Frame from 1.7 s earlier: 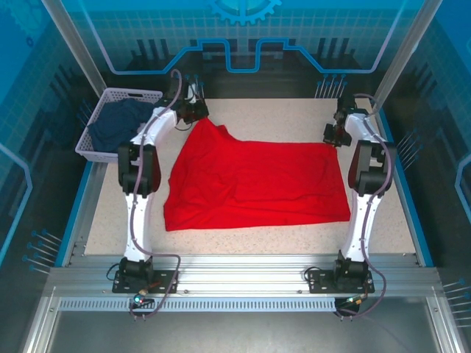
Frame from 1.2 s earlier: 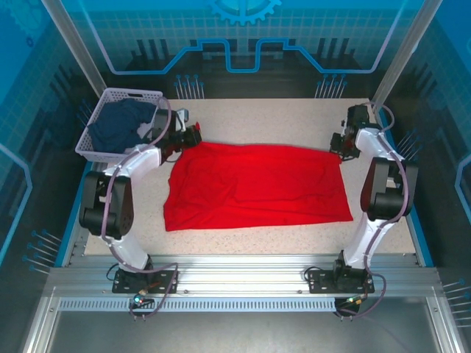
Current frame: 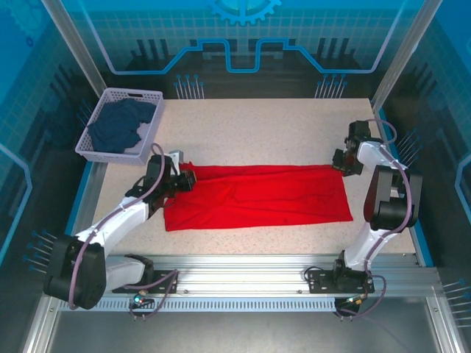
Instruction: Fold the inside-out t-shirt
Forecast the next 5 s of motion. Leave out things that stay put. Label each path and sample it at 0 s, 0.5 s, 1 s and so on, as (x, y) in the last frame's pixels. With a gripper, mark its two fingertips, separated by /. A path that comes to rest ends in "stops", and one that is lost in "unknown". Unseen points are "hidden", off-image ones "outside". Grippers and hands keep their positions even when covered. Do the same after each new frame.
robot's left gripper: (193, 176)/(193, 176) (190, 193)/(194, 193) (190, 175)/(204, 171) (206, 175)/(221, 175) (216, 182)/(219, 182) (226, 205)/(231, 206) (198, 198)/(212, 197) (185, 211)/(199, 208) (182, 209)/(197, 206) (180, 203)/(196, 200) (162, 197)/(185, 189)
robot's right gripper: (339, 169)/(341, 169) (334, 180)/(344, 184) (291, 169)/(305, 170) (289, 172)/(302, 173) (289, 172)/(302, 174) (289, 174)/(302, 175) (257, 186)/(270, 184) (231, 211)/(236, 210) (233, 210)/(234, 210) (238, 217)/(246, 216) (224, 201)/(235, 198)

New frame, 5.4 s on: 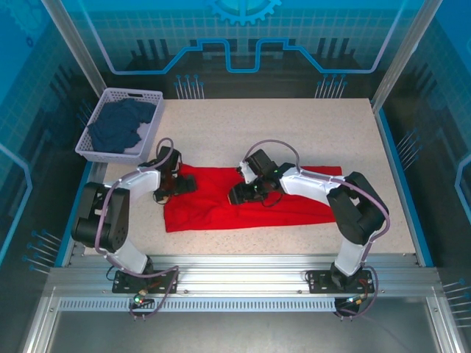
red t-shirt: (257, 197) (258, 197) (254, 196) (241, 195) (209, 188) (214, 188) (219, 188) (229, 188) (240, 189) (244, 189) (244, 189)
robot's left gripper: (169, 195)/(192, 189) (184, 195)/(199, 195) (191, 193)/(192, 193) (182, 185)/(183, 185) (145, 172)/(145, 172) (147, 167)/(148, 167) (169, 158)/(169, 158) (217, 168)/(217, 168) (235, 170)/(236, 170) (244, 172)/(246, 172) (275, 171)/(289, 171)
robot's right gripper: (231, 201)/(242, 199) (232, 201)/(243, 199) (233, 201)/(244, 200) (262, 181)/(274, 181) (279, 179)/(291, 180) (268, 183)/(276, 183) (269, 184)/(277, 184) (268, 183)/(277, 184) (268, 183)/(277, 184) (269, 182)/(278, 184) (298, 173)/(310, 177)

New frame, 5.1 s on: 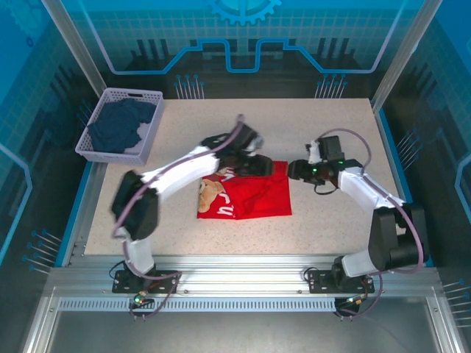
robot's left gripper: (254, 173)/(270, 173) (223, 189)/(238, 184) (245, 190)/(249, 189) (289, 203)/(299, 205) (237, 189)/(250, 189) (239, 209)/(252, 210) (243, 211)/(257, 216) (233, 190)/(249, 193) (224, 189)/(241, 191) (220, 184)/(237, 186) (209, 186)/(229, 186)
robot's right gripper: (289, 172)/(302, 175) (252, 166)/(264, 166) (262, 159)/(264, 159) (284, 151)/(292, 153) (273, 181)/(283, 183) (281, 196)/(286, 197) (290, 196)/(296, 197) (273, 158)/(284, 159) (292, 158)/(295, 159) (277, 156)/(284, 157) (293, 162)/(294, 162)

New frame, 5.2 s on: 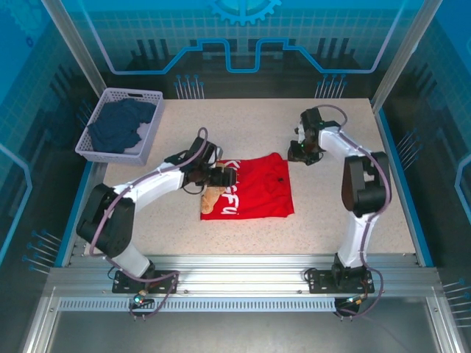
red t-shirt: (247, 188) (246, 189) (244, 190) (244, 190) (244, 190) (244, 190) (248, 170) (251, 150) (253, 134) (246, 158) (243, 178)
robot's left gripper: (212, 180)/(232, 180) (213, 173)/(230, 170) (218, 211)/(236, 211) (228, 155)/(242, 152) (218, 151)/(233, 147) (220, 149)/(234, 145) (229, 155)/(236, 153) (232, 150)/(232, 150) (229, 105)/(229, 104) (220, 153)/(221, 153) (213, 165)/(213, 165)
robot's right gripper: (291, 160)/(297, 161) (275, 199)/(283, 201) (262, 156)/(271, 156) (272, 165)/(279, 167) (279, 159)/(289, 160) (276, 162)/(289, 164) (271, 165)/(278, 166) (273, 156)/(274, 156) (275, 104)/(276, 104) (269, 153)/(269, 153) (271, 169)/(272, 169)

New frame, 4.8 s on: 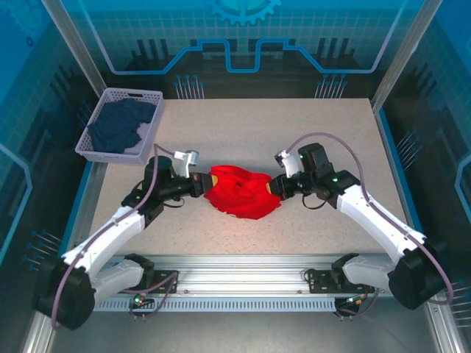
red t-shirt: (241, 192) (247, 157) (247, 136) (248, 115) (250, 151) (252, 190) (252, 181) (252, 179) (251, 178) (266, 169) (293, 155)
robot's left gripper: (216, 179)/(216, 179) (211, 135)/(211, 135) (208, 149)/(208, 149) (218, 112)/(219, 112) (219, 193)/(219, 193) (226, 176)/(226, 176) (225, 166)/(226, 166) (212, 166)/(226, 164) (204, 173)/(218, 170) (195, 176)/(210, 172) (192, 176)/(207, 173)
robot's right gripper: (269, 186)/(269, 186) (276, 134)/(277, 133) (282, 146)/(283, 145) (279, 99)/(280, 98) (272, 185)/(273, 185) (276, 177)/(277, 176) (275, 171)/(280, 170) (277, 163)/(295, 163) (270, 177)/(282, 180) (281, 155)/(282, 155) (343, 127)/(346, 127)

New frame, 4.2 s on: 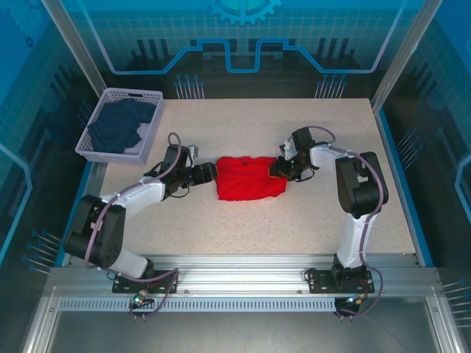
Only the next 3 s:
red t-shirt: (250, 178) (277, 164) (303, 150) (330, 135) stops
robot's left gripper: (200, 176)/(214, 172) (194, 175)/(209, 171) (191, 177)/(207, 173) (156, 171)/(182, 166) (147, 180)/(173, 177) (149, 168)/(174, 166) (150, 166)/(175, 165)
robot's right gripper: (270, 175)/(275, 177) (310, 135)/(312, 135) (345, 130)/(356, 127) (304, 148)/(331, 142) (302, 172)/(328, 167) (307, 164)/(332, 162) (306, 163)/(332, 160)

